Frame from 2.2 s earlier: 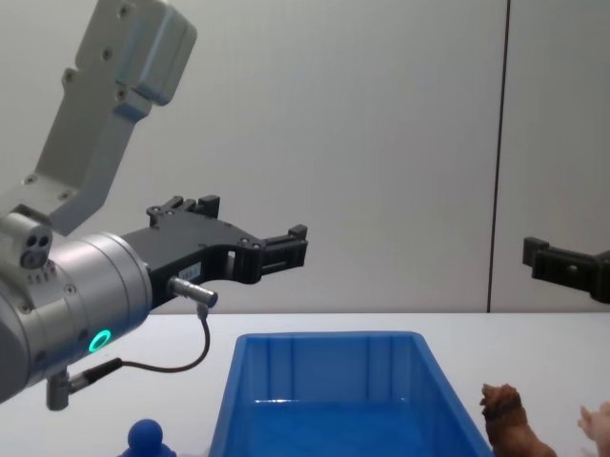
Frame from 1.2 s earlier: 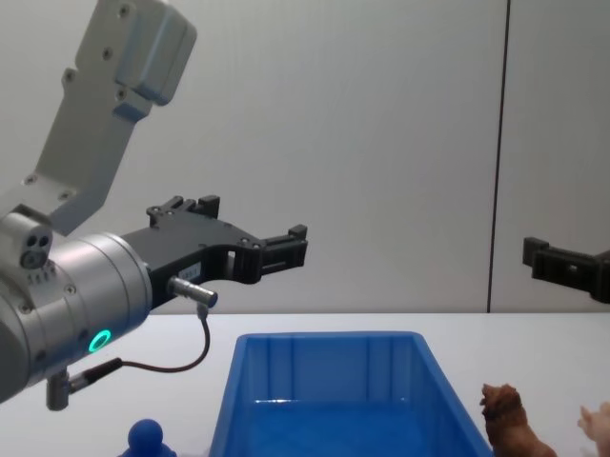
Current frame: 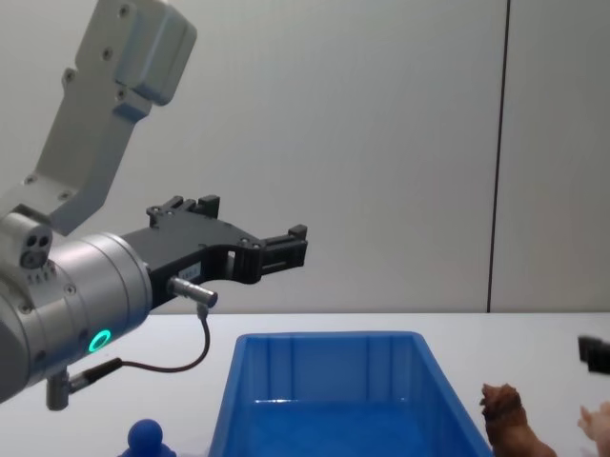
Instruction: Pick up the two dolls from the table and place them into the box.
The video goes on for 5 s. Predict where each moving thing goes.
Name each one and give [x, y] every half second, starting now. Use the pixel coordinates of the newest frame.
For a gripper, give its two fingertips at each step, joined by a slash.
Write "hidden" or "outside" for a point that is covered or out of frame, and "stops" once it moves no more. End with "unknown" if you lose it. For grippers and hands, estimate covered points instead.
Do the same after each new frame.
pink toy pig: [608, 435] [608, 435] [608, 434] [602, 415] [567, 343] [462, 305] [351, 400] [307, 447] stops
right gripper: [584, 348]/[608, 331] [596, 419]/[608, 400] [608, 455]/[608, 436] [602, 436]/[606, 426] [559, 356]/[587, 346] [455, 318]/[483, 309] [393, 318]/[449, 305] [413, 319]/[487, 304] [472, 337]/[552, 322] [500, 394]/[579, 377] [505, 442]/[573, 424]

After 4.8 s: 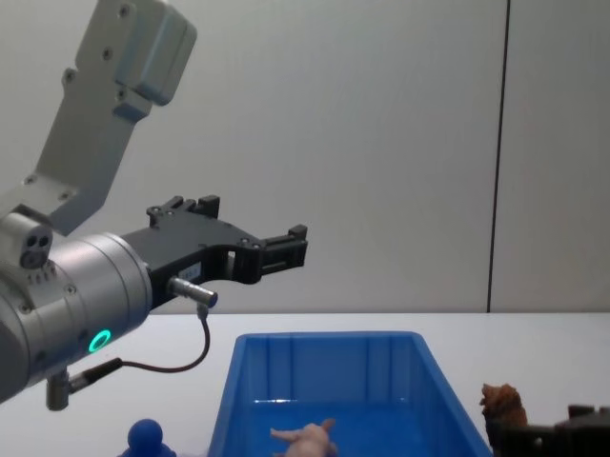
pink toy pig: [307, 447] [307, 447] [307, 447] [307, 447] [305, 447] [297, 446] [289, 445] stops
brown toy lion: [515, 432] [519, 431] [523, 430] [519, 396] [500, 358] [447, 390] [394, 422] [373, 435] stops
left gripper: [212, 207]/[300, 236] [212, 207]/[300, 236] [212, 207]/[300, 236] [212, 207]/[300, 236] [212, 207]/[300, 236] [212, 207]/[300, 236] [212, 207]/[300, 236] [211, 207]/[300, 237] [207, 209]/[296, 240] [182, 230]/[268, 260] [142, 276]/[226, 304]
right gripper: [499, 439]/[575, 418] [513, 446]/[569, 434] [526, 454]/[564, 450] [524, 427]/[553, 423] [505, 382]/[536, 373] [458, 359]/[505, 348] [412, 337]/[475, 322] [424, 323]/[503, 308] [477, 313]/[562, 300] [505, 308]/[592, 296] [513, 307]/[601, 295]

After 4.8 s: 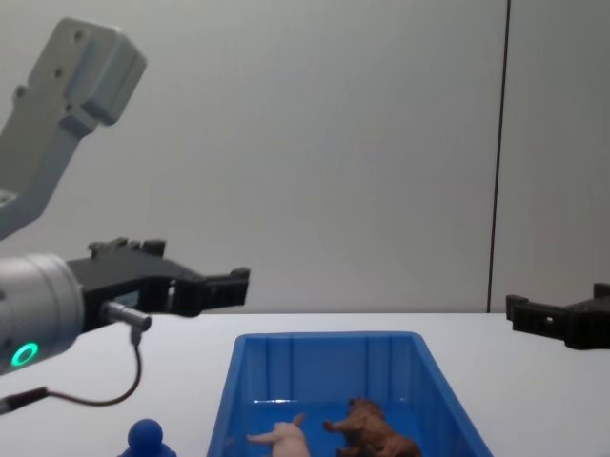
blue rubber duck: [147, 450] [147, 450] [147, 450] [147, 450] [151, 443] [171, 386] [205, 304] [265, 259] [301, 249] [331, 240] [336, 240]
left gripper: [157, 250]/[242, 279] [119, 315]/[203, 343] [110, 369]/[187, 396] [117, 408]/[174, 429] [133, 417]/[168, 430] [156, 362]/[181, 371] [191, 281]/[214, 288] [249, 235]/[270, 241] [284, 225]/[306, 230] [314, 216]/[336, 220] [318, 214]/[340, 220]

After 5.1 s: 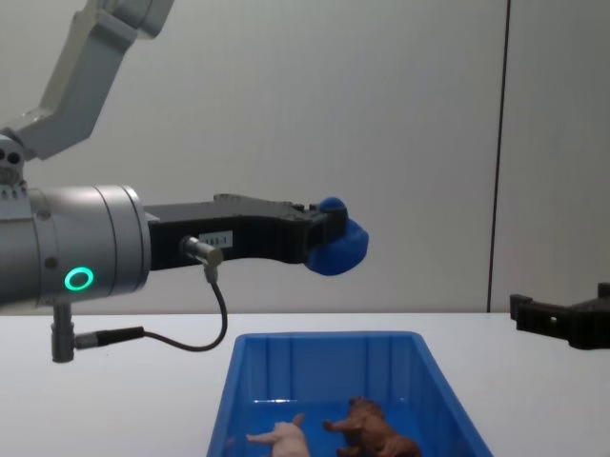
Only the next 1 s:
blue rubber duck: [336, 240] [340, 261] [339, 420]
left gripper: [318, 214]/[341, 220] [323, 211]/[356, 222] [308, 208]/[373, 227]

